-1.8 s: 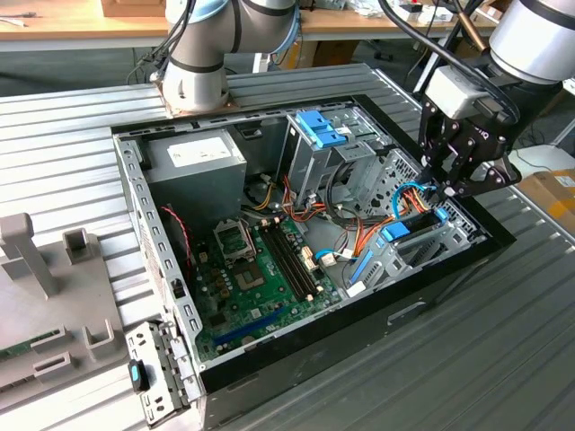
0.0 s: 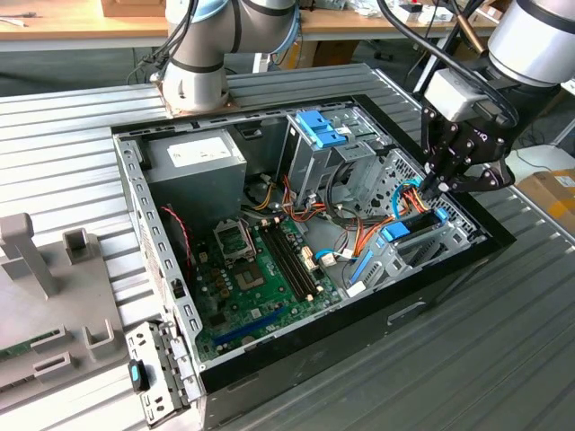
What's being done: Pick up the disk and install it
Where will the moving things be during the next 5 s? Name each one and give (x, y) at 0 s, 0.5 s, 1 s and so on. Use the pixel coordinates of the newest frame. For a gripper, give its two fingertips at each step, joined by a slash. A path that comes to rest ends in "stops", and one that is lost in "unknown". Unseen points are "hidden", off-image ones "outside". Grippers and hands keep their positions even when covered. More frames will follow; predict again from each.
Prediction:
blue SATA cable: (408, 191) (406, 194) (405, 196) (403, 199) (402, 201) stops
gripper: (429, 189)/(432, 192) (429, 190)/(433, 194) (427, 197)/(430, 201) (424, 202)/(428, 206) (423, 205)/(426, 209) (421, 209)/(425, 212) (420, 211)/(423, 215) (419, 213)/(422, 216) (418, 214)/(422, 218) (417, 213)/(423, 219) (417, 207)/(428, 218)

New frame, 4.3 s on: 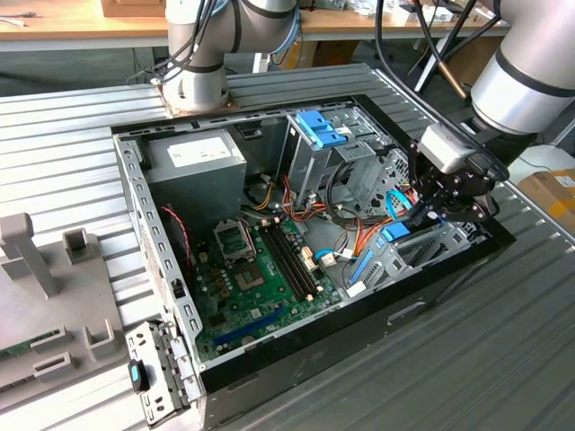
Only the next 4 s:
gripper: (418, 214)/(422, 218) (415, 210)/(425, 221) (418, 203)/(428, 214) (416, 201)/(426, 212) (413, 202)/(423, 213) (412, 203)/(422, 214) (415, 198)/(425, 210) (420, 191)/(430, 203) (422, 188)/(432, 200)

